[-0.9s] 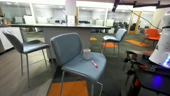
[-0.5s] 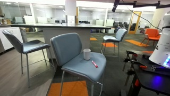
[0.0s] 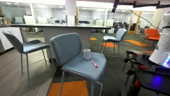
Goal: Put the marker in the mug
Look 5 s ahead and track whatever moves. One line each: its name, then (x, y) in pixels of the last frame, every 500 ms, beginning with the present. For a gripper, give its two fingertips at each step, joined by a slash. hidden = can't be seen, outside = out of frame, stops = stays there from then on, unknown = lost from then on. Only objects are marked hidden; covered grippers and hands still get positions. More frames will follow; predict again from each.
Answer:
red marker: (95, 64) (95, 64) (95, 64) (95, 64) (95, 64) (95, 64) (95, 64) (95, 64) (92, 61) (88, 55) (86, 50)
gripper: (113, 12)/(112, 12) (109, 23)/(107, 24) (104, 38)/(98, 38) (103, 47)/(96, 48) (99, 56)/(92, 57) (97, 60)/(90, 61) (98, 63)/(91, 63) (97, 66)/(94, 66) (93, 63)/(92, 63) (89, 56)/(87, 56) (86, 52)/(85, 51)

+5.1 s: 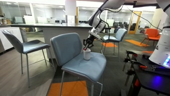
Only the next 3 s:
red marker: (85, 48) (84, 47) (85, 47) (86, 50) (87, 52) hidden hidden
gripper: (85, 50)/(84, 50) (84, 49)/(83, 48) (85, 49)/(84, 48) (86, 51)/(85, 49) (88, 51)/(83, 47) (91, 51)/(83, 48) (93, 47)/(86, 48)

